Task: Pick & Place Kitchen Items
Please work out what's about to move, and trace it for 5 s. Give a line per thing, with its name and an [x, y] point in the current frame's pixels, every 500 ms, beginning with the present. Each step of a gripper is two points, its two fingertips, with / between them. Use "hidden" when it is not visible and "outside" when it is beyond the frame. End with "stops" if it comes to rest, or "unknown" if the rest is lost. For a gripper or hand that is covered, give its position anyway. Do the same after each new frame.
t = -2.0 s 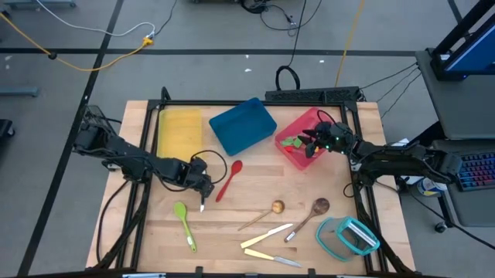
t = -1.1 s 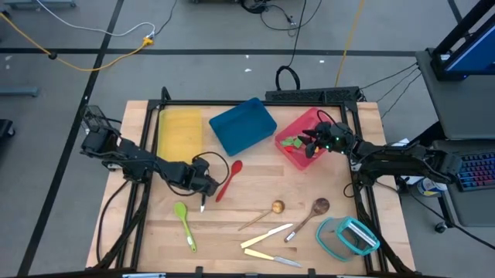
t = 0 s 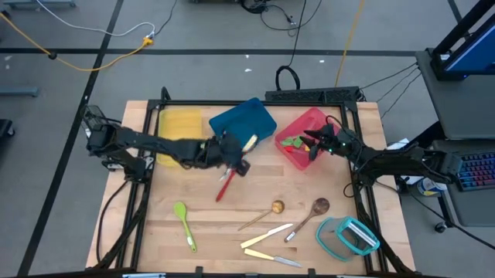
cream-handled knife: [238, 158] [246, 129] [244, 125] [243, 128] stops
robot's left gripper: [244, 148]/[246, 150] [249, 115]/[252, 117] [249, 116]/[250, 118] [246, 121]/[249, 124] [248, 123]/[253, 128] [263, 148]/[266, 155] [260, 202]/[261, 211] [250, 224]/[250, 233] [245, 222]/[245, 231] [235, 208]/[235, 216] [236, 206]/[236, 214]
robot's right gripper: [301, 138]/[305, 134] [300, 139]/[303, 134] [300, 139]/[303, 134] [300, 139]/[303, 134] [300, 139]/[303, 134] [300, 140]/[303, 134] [300, 139]/[303, 134] [295, 160]/[294, 152] [284, 189]/[280, 180] [268, 228]/[263, 219] [259, 233]/[255, 223]

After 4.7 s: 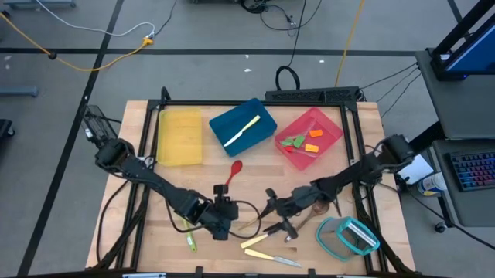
cream-handled knife: [266, 236] [266, 236] [266, 235] [265, 234] [263, 231] [265, 217] [263, 185] [254, 153] [251, 132] [248, 124] [248, 124]
robot's left gripper: [236, 206]/[235, 215] [237, 202]/[238, 211] [238, 201]/[241, 210] [244, 205]/[247, 213] [243, 206]/[246, 214] [243, 206]/[247, 214] [244, 197]/[248, 206] [234, 178]/[238, 187] stops
robot's right gripper: [263, 231]/[258, 220] [259, 232]/[255, 221] [263, 238]/[259, 227] [263, 241]/[259, 231] [259, 231]/[259, 229] [259, 226]/[259, 224] [256, 184]/[256, 182] [249, 153]/[249, 151] [248, 128]/[248, 127] [242, 123]/[242, 121] [244, 123]/[245, 120]

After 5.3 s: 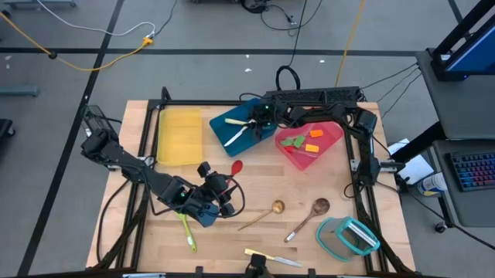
cream-handled knife: [272, 258] [272, 258] [272, 258] [272, 258] [272, 258] [272, 258] [272, 258] [272, 258] [271, 258] [271, 248] [271, 231]
robot's left gripper: [234, 176]/[238, 184] [234, 176]/[238, 184] [233, 176]/[238, 184] [233, 177]/[237, 185] [233, 177]/[238, 185] [235, 182]/[239, 190] [235, 184]/[239, 192] [234, 192]/[237, 200] stops
robot's right gripper: [244, 124]/[245, 118] [241, 123]/[243, 116] [242, 134]/[242, 125] [257, 179]/[255, 170] [270, 219]/[268, 209] [270, 246]/[268, 236] [262, 266]/[259, 256] [263, 260]/[262, 249] [262, 261]/[261, 251] [261, 252]/[261, 249] [264, 230]/[264, 228]

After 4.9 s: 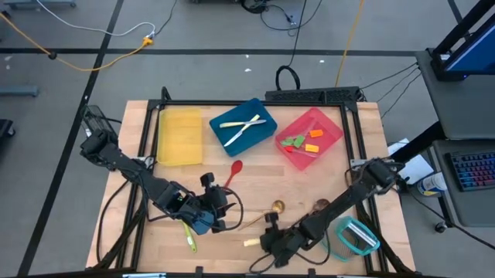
cream-handled knife: [271, 239] [270, 198] [263, 173] [250, 145] [246, 128] [249, 128] [252, 134] [255, 141] stops
robot's left gripper: [233, 193]/[235, 203] [217, 175]/[222, 183] [212, 176]/[217, 183] [213, 175]/[218, 182] [214, 167]/[219, 174] [215, 156]/[220, 163] [216, 151]/[221, 158] [216, 159]/[221, 166] [215, 171]/[220, 177] [211, 185]/[217, 191] [207, 197]/[213, 202]
robot's right gripper: [261, 242]/[261, 239] [258, 202]/[257, 199] [250, 174]/[250, 172] [238, 141]/[237, 138] [236, 125]/[236, 122] [239, 122]/[239, 120] [247, 124]/[247, 120] [243, 130]/[243, 125] [237, 139]/[236, 129] [231, 160]/[228, 150] [227, 173]/[223, 162]

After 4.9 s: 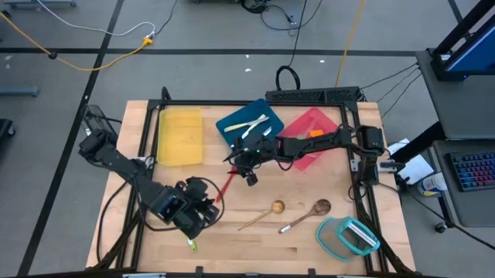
green spoon: [185, 225] [185, 225] [185, 225] [185, 225] [186, 225] [187, 223] [187, 222] [187, 215] [187, 208] [184, 185] [182, 152]
robot's left gripper: [208, 195]/[214, 200] [198, 213]/[205, 217] [186, 227]/[194, 228] [177, 227]/[185, 227] [178, 221]/[185, 220] [179, 216]/[187, 215] [178, 216]/[185, 216] [183, 214]/[185, 214] [187, 202]/[188, 202] [188, 176]/[189, 176] [180, 140]/[181, 141]
robot's right gripper: [227, 171]/[224, 161] [225, 173]/[222, 163] [225, 173]/[222, 163] [225, 173]/[222, 163] [225, 173]/[222, 163] [225, 173]/[222, 163] [225, 173]/[222, 163] [225, 173]/[222, 163] [225, 173]/[222, 163] [225, 179]/[222, 169] [226, 190]/[222, 180]

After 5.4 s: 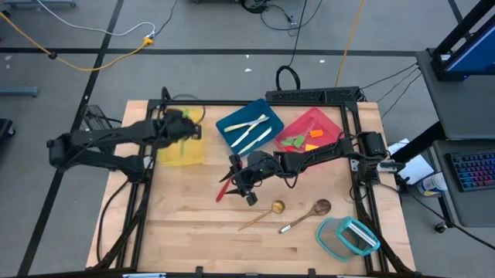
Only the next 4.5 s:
robot's left gripper: [185, 123]/[186, 123] [184, 123]/[186, 123] [183, 126]/[187, 127] [183, 125]/[189, 126] [198, 126]/[204, 128] [215, 147]/[220, 151] [224, 170]/[228, 175] [225, 183]/[229, 188] [223, 183]/[228, 187] [221, 184]/[223, 185]
robot's right gripper: [225, 192]/[221, 182] [226, 193]/[222, 183] [228, 194]/[224, 184] [229, 194]/[225, 184] [229, 194]/[225, 184] [237, 205]/[232, 195] [257, 212]/[253, 202] [266, 215]/[263, 206] [262, 213]/[259, 204] [261, 213]/[257, 204]

